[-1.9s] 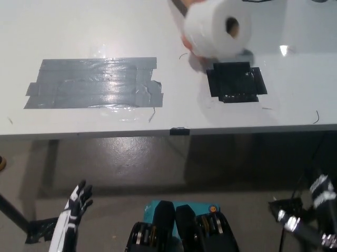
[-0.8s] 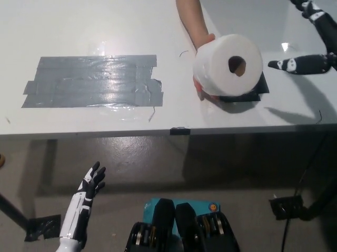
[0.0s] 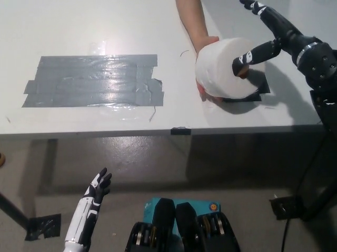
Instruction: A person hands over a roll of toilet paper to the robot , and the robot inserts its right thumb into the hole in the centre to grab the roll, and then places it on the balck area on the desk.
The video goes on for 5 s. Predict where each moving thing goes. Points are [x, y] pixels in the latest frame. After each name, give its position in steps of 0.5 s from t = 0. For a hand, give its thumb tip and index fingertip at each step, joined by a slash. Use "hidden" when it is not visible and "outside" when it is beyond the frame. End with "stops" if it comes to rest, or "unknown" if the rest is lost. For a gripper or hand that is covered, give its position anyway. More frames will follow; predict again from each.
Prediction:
white toilet paper roll: [231, 68] [229, 67] [230, 64] [224, 71] [229, 68] [223, 69] [224, 70] [236, 68] [255, 62] [270, 37] [285, 11]
left robot hand: [108, 182]/[105, 169] [110, 180]/[106, 167] [111, 181]/[108, 168] [112, 181]/[109, 168] [113, 180]/[110, 167] [113, 180]/[110, 167] [114, 177]/[111, 164] stops
right robot hand: [235, 69]/[241, 0] [234, 69]/[240, 7] [240, 70]/[243, 11] [232, 76]/[240, 22] [234, 71]/[233, 21] [224, 71]/[219, 25] [226, 72]/[222, 33] [241, 70]/[245, 41] [264, 67]/[272, 54] [282, 49]/[294, 52] [301, 20]/[312, 31]
human hand: [218, 38]/[204, 99] [215, 38]/[203, 99] [215, 37]/[205, 98] [212, 45]/[199, 101] [213, 42]/[203, 101] [208, 43]/[201, 101] [214, 42]/[202, 100] [216, 37]/[213, 96] [212, 31]/[224, 85] [207, 32]/[227, 67] outside

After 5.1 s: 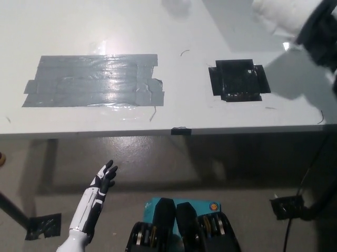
white toilet paper roll: [289, 6] [279, 16] [271, 42] [237, 46] [239, 66] [246, 79] [250, 91] stops
left robot hand: [114, 174]/[112, 161] [113, 169]/[110, 156] [113, 169]/[111, 156] [114, 167]/[111, 154] [114, 167]/[112, 154] [114, 163]/[112, 150] [115, 160]/[112, 147] [116, 155]/[113, 142] [116, 154]/[114, 141] [116, 166]/[113, 153] [116, 179]/[114, 166]
right robot hand: [305, 15]/[316, 26] [300, 15]/[308, 11] [279, 46]/[291, 26] [244, 50]/[259, 22] [249, 69]/[252, 38] [266, 46]/[266, 25] [271, 19]/[284, 0] outside [271, 91]/[284, 20] [262, 175]/[286, 101] [255, 214]/[285, 159]

